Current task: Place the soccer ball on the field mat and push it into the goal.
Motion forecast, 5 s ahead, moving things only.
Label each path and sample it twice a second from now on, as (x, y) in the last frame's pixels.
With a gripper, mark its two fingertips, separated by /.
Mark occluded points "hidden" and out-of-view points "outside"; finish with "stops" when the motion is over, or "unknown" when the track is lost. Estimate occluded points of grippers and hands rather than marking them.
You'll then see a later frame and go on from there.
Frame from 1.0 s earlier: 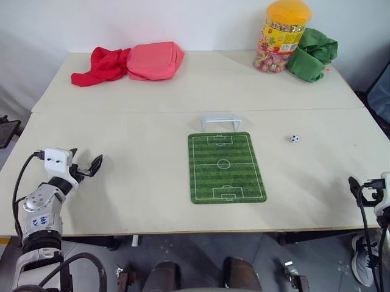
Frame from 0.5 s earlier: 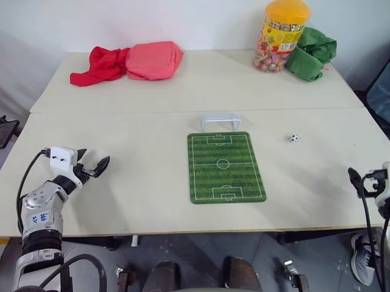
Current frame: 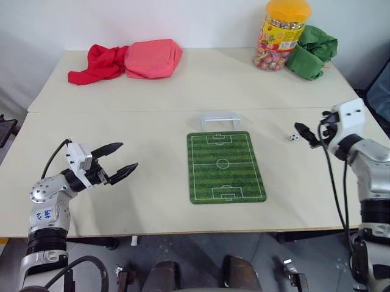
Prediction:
small black-and-white soccer ball: (294, 138) (294, 137) (293, 136) (261, 150) (229, 163) (226, 181) (226, 192) (225, 189) (225, 189) (226, 188) (229, 189)
left gripper: (123, 144)/(138, 163) (126, 165)/(136, 191) (121, 165)/(132, 191) (130, 165)/(137, 192) (138, 164)/(143, 193) (139, 181)/(144, 210) (142, 190)/(146, 220) (142, 187)/(147, 216) (142, 183)/(147, 213) (142, 179)/(147, 209) (145, 176)/(149, 205)
right gripper: (295, 123)/(323, 113) (271, 134)/(295, 124) (272, 139)/(297, 131) (248, 154)/(261, 145) (223, 169)/(225, 159) (221, 187)/(221, 177) (221, 198)/(222, 187) (221, 194)/(221, 184) (219, 199)/(220, 183) (219, 194)/(220, 177) (225, 194)/(225, 189)

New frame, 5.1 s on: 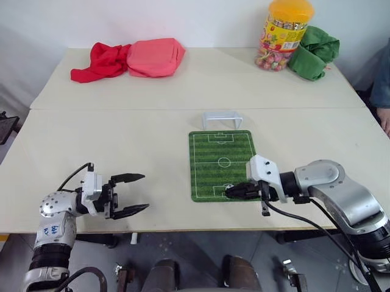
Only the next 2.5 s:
small black-and-white soccer ball: (230, 189) (230, 189) (229, 151) (230, 120) (229, 122) (224, 122)
left gripper: (145, 176)/(149, 205) (144, 179)/(148, 208) (145, 175)/(149, 204) (144, 166)/(150, 191) (132, 159)/(142, 179) (121, 161)/(132, 179)
right gripper: (225, 194)/(225, 191) (224, 199)/(224, 196) (235, 167)/(236, 164) (260, 152)/(261, 147) (289, 168)/(293, 154) (301, 177)/(308, 154)

